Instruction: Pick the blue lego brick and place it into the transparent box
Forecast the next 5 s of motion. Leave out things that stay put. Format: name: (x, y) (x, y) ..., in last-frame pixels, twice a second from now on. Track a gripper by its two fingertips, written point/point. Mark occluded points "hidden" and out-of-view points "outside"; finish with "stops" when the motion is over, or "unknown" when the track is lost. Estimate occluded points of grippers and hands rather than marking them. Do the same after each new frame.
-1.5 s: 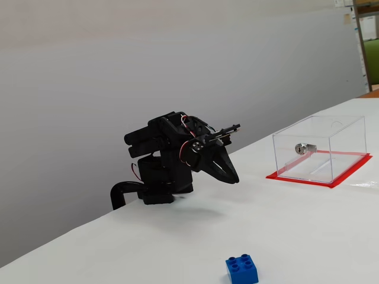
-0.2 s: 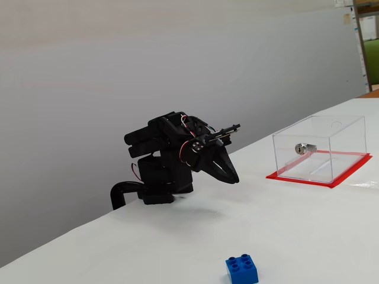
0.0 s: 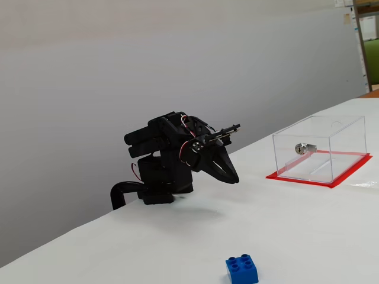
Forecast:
black robot gripper: (234, 182)/(238, 181) (234, 182)/(238, 181) (234, 182)/(238, 181) (234, 182)/(238, 181) (234, 182)/(238, 181) (234, 182)/(238, 181) (234, 182)/(238, 181) (233, 186)/(238, 185) (232, 183)/(236, 181) (219, 178)/(224, 178) (200, 186)/(205, 185)

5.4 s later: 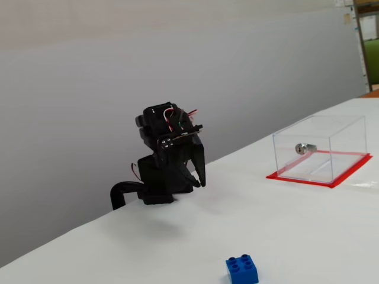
black robot gripper: (198, 186)/(204, 186) (206, 190)/(212, 189) (214, 193)/(220, 192) (207, 204)/(224, 199) (189, 220)/(227, 209) (194, 235)/(232, 224) (208, 250)/(247, 237) (214, 261)/(253, 247) (219, 272)/(258, 257) (224, 275)/(259, 261) (231, 275)/(261, 262)

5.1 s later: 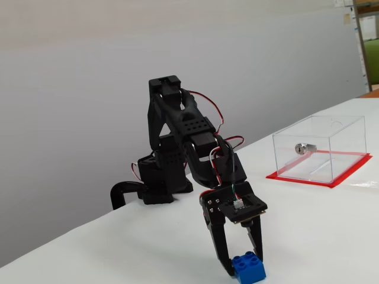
blue lego brick: (249, 268) (249, 266) (252, 189) (251, 120) (293, 92) (319, 81) (319, 86) (322, 98) (324, 100) (342, 155) (340, 157)
black robot gripper: (233, 275)/(261, 262) (233, 273)/(262, 260) (236, 198)/(263, 182) (236, 128)/(256, 110) (283, 99)/(293, 85) (316, 86)/(319, 78) (319, 90)/(319, 85) (323, 101)/(323, 99) (325, 104)/(325, 101) (327, 106)/(325, 104) (327, 106)/(325, 104)

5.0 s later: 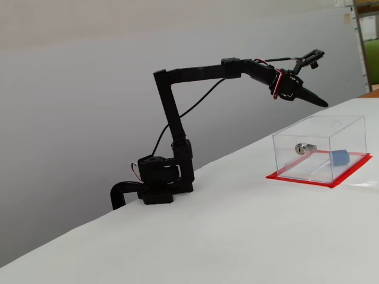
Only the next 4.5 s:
black robot gripper: (327, 106)/(325, 104) (320, 92)/(320, 91) (322, 79)/(321, 78) (302, 79)/(303, 78) (271, 97)/(274, 95) (250, 115)/(254, 114) (246, 147)/(250, 145) (244, 162)/(248, 161) (239, 170)/(244, 168) (235, 180)/(240, 179)

